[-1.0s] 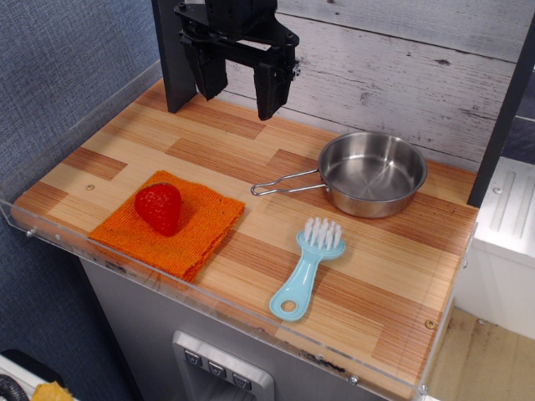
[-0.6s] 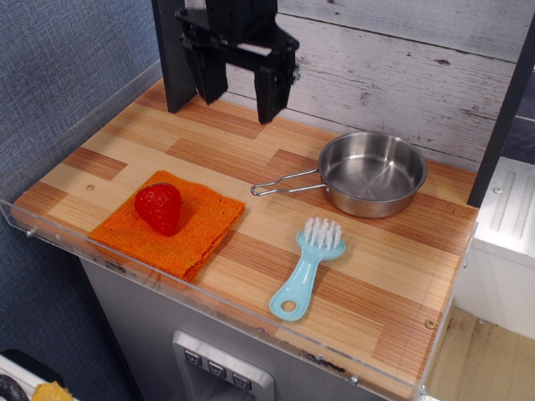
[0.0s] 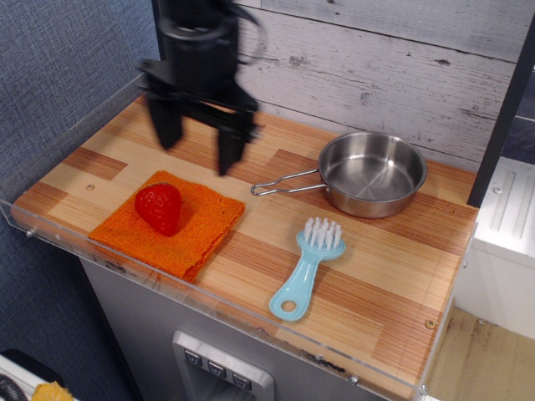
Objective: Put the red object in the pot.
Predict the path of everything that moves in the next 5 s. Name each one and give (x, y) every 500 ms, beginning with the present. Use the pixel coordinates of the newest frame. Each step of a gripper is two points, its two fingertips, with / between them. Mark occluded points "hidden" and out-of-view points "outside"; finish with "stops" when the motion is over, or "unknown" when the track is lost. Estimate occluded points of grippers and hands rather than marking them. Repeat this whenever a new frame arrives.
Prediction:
red strawberry: (159, 208) (159, 208) (159, 208) (159, 208) (173, 176) (197, 144) (241, 147) (285, 151) (329, 154) (342, 173) (349, 184)
steel pot with wire handle: (368, 175) (368, 175) (368, 175) (368, 175) (368, 175) (368, 174) (367, 171) (367, 168) (366, 165) (369, 187) (370, 200)
folded orange cloth: (167, 225) (167, 225) (167, 225) (167, 225) (173, 223) (179, 221) stops
black robot gripper: (168, 149)/(225, 175) (121, 166)/(171, 188) (122, 193)/(169, 215) (124, 217)/(171, 239) (144, 191)/(190, 211) (172, 161)/(216, 179) (216, 164)/(257, 183) (259, 168)/(298, 186) (302, 171)/(339, 190) (314, 164)/(356, 189) (308, 149)/(355, 176)

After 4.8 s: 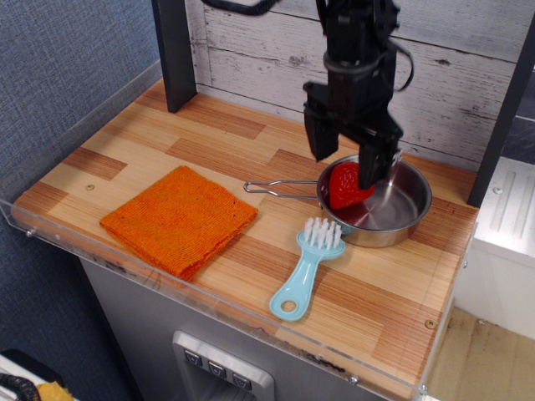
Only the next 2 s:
black robot gripper: (321, 160)/(367, 188) (289, 133)/(338, 157) (257, 106)/(310, 127) (231, 85)/(287, 102) (232, 85)/(289, 103)

